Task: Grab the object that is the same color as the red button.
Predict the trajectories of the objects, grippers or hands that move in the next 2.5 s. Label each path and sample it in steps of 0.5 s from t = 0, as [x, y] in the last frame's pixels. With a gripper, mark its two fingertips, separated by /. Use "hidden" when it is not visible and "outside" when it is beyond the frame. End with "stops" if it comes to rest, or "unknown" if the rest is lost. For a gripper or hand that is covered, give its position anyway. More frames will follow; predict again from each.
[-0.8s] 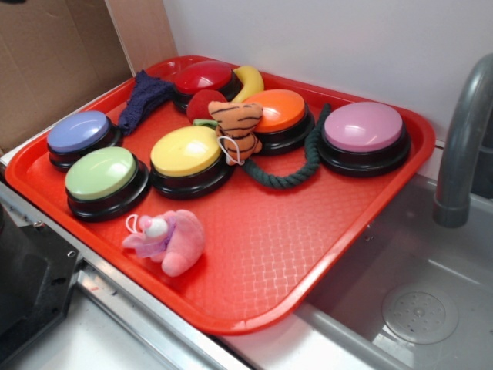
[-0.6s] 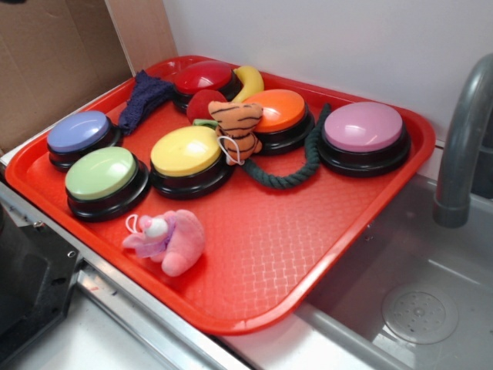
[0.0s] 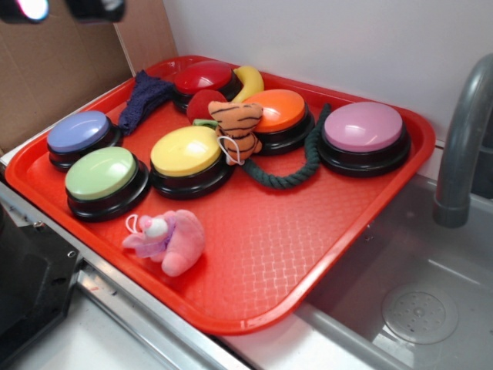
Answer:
red plush fruit with green leaves: [206, 109] [206, 109] [206, 109] [208, 108] [213, 105] [202, 99]
robot's right gripper: [43, 22]/[103, 20] [133, 62]/[194, 45] [174, 101]/[227, 76] [178, 121]/[223, 91] [200, 120]/[240, 94] [200, 118]/[232, 103]

